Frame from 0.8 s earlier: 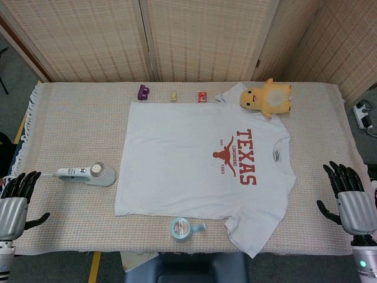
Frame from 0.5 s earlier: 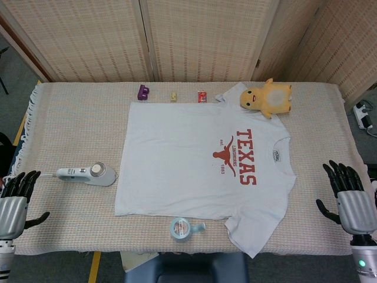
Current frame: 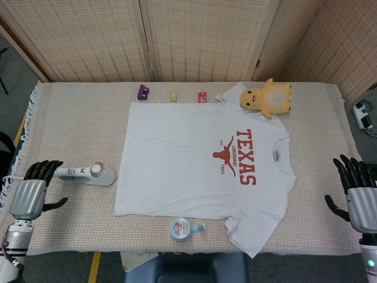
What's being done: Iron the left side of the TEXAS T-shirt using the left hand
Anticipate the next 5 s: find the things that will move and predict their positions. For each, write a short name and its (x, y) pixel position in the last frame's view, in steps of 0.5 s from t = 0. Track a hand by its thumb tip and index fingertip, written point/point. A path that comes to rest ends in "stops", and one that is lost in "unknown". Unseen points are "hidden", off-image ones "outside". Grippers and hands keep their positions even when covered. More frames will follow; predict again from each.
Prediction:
white handheld iron: (90, 175) (90, 175) (90, 175) (90, 175) (93, 175) (97, 167) (118, 164) (143, 170) (137, 171) (115, 169) (134, 167)
left robot hand: (67, 199)/(62, 162) (82, 188)/(84, 162) (84, 180)/(86, 159) (83, 178)/(83, 163) (87, 177)/(87, 164) (91, 170)/(91, 158) (110, 166)/(112, 153) (134, 170)/(138, 158) (129, 172)/(132, 160) (107, 171)/(109, 159) (125, 169)/(128, 157)
right robot hand: (326, 196)/(334, 159) (327, 192)/(335, 155) (325, 194)/(332, 157) (326, 195)/(333, 158) (310, 202)/(312, 166) (282, 206)/(271, 181) (264, 210)/(247, 193) (260, 213)/(242, 198) stops

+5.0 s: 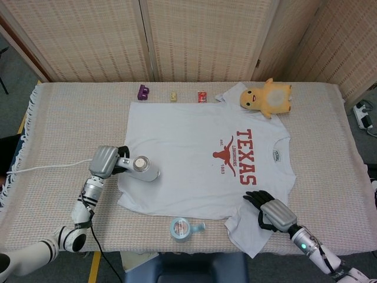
white handheld iron: (134, 167) (144, 155) (122, 146) (112, 144) (131, 174) (116, 189) (97, 185) (131, 171) (136, 158) (108, 153) (89, 153)
left robot hand: (125, 169)/(128, 157) (139, 156)/(141, 145) (119, 149)/(117, 138) (107, 148)/(106, 136) (123, 175)/(125, 164) (108, 190)/(111, 178) (88, 186)/(91, 175) (124, 171)/(127, 160) (131, 158)/(133, 147) (103, 155)/(102, 144) (84, 157)/(81, 146)
right robot hand: (261, 212)/(243, 197) (262, 213)/(245, 197) (264, 212)/(246, 196) (263, 212)/(245, 196) (262, 212)/(245, 196) (261, 211)/(243, 196) (260, 212)/(242, 196) (259, 214)/(241, 199) (261, 215)/(243, 199) (262, 211)/(244, 195) (267, 208)/(249, 190)

